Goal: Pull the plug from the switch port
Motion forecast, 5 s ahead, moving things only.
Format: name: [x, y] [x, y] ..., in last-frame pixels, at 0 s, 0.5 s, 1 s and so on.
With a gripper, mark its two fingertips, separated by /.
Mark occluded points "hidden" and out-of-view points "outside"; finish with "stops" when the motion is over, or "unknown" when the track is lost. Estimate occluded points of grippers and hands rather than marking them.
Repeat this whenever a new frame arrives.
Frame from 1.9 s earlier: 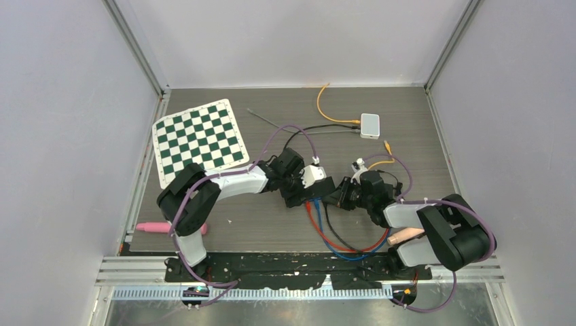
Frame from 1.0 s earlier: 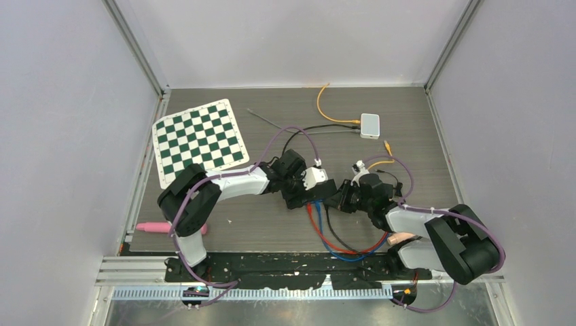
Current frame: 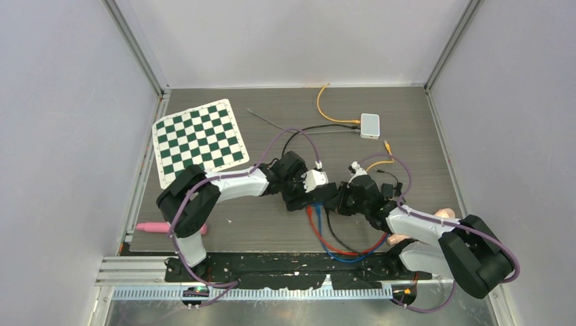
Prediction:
black ethernet cable: [354, 249] [352, 249] [351, 250] [351, 257] [355, 254] [366, 241] [394, 213] [380, 189] [382, 194] [384, 198] [387, 203]
robot's left gripper: [297, 190]/[302, 206] [294, 190]/[299, 206] [293, 190]/[298, 206] [293, 188]/[299, 204] [290, 186]/[299, 208] [291, 177]/[301, 201] [287, 180]/[299, 203] [286, 183]/[299, 205] [280, 191]/[294, 212] [278, 185]/[294, 206] [280, 159]/[301, 176]
robot's right gripper: [326, 206]/[327, 206] [322, 205]/[323, 205] [321, 206]/[322, 206] [321, 220]/[323, 220] [326, 207]/[328, 207] [346, 170]/[348, 170] [371, 128]/[373, 128] [349, 130]/[350, 130] [335, 148]/[337, 148] [344, 142]/[354, 146] [346, 147]/[359, 152]

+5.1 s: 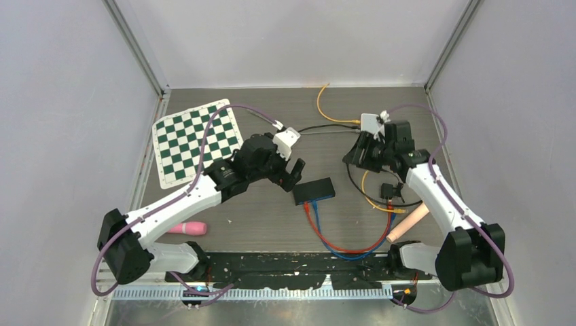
robot's left gripper: [280, 159]/[301, 177] [271, 173]/[290, 192] [276, 174]/[294, 193] [277, 178]/[294, 197] [278, 181]/[295, 200] [292, 175]/[305, 197] [294, 182]/[303, 204] [301, 185]/[307, 207] [301, 190]/[305, 206] [299, 194]/[306, 209] [296, 193]/[304, 208]
robot's right gripper: [343, 160]/[356, 165] [321, 203]/[329, 205] [319, 207]/[326, 210] [317, 206]/[323, 209] [314, 206]/[318, 207] [317, 210]/[317, 210] [322, 213]/[324, 213] [325, 214]/[329, 215] [323, 212]/[328, 213] [314, 206]/[320, 209] [315, 207]/[317, 208]

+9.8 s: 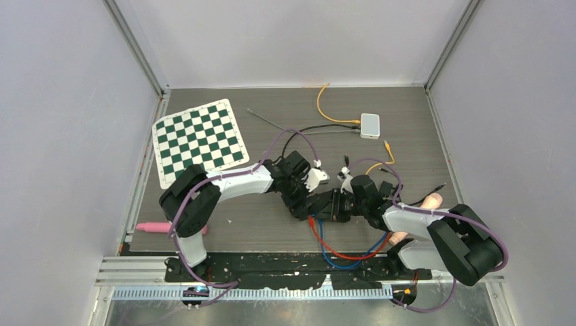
blue ethernet cable: [347, 267] [348, 271] [348, 265] [348, 230] [355, 206] [362, 190] [339, 185] [348, 173] [359, 175] [358, 187] [357, 198]
yellow ethernet cable: [364, 181] [364, 181] [364, 181] [363, 181] [358, 179] [353, 176] [358, 181] stops
robot's left gripper: [297, 202]/[305, 216] [297, 203]/[305, 217] [296, 202]/[305, 216] [295, 200]/[305, 219] [292, 190]/[304, 212] [284, 177]/[299, 199] [279, 177]/[295, 199] [274, 176]/[292, 197] [274, 176]/[292, 197] [274, 177]/[291, 198] [273, 181]/[290, 202]
robot's right gripper: [316, 218]/[318, 219] [316, 222]/[318, 222] [326, 214]/[328, 214] [343, 173]/[345, 173] [373, 154]/[375, 153] [387, 147]/[390, 146] [362, 138]/[363, 138] [377, 125]/[379, 125] [374, 116]/[378, 116] [351, 128]/[354, 129] [343, 126]/[350, 129]

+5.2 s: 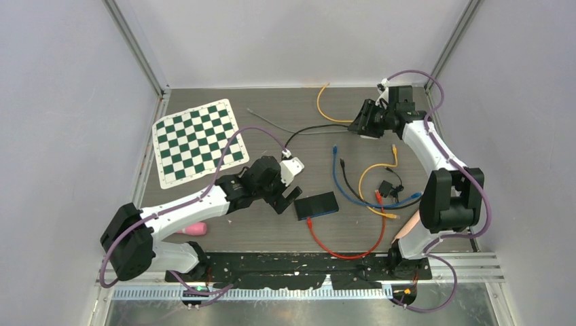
blue ethernet cable: [356, 202] [357, 203] [359, 203] [370, 207] stops
robot's left gripper: [273, 180]/[290, 201] [271, 177]/[289, 197] [264, 179]/[285, 197] [265, 179]/[286, 195] [284, 187]/[299, 208] [293, 193]/[303, 215] [297, 194]/[306, 216] [297, 197]/[305, 220] [300, 200]/[306, 220] stops
robot's right gripper: [348, 129]/[356, 132] [334, 163]/[341, 164] [329, 170]/[332, 170] [343, 168]/[350, 169] [335, 193]/[343, 195] [327, 215]/[334, 218] [319, 223]/[325, 226] [315, 218]/[321, 221] [314, 216]/[319, 219] stops

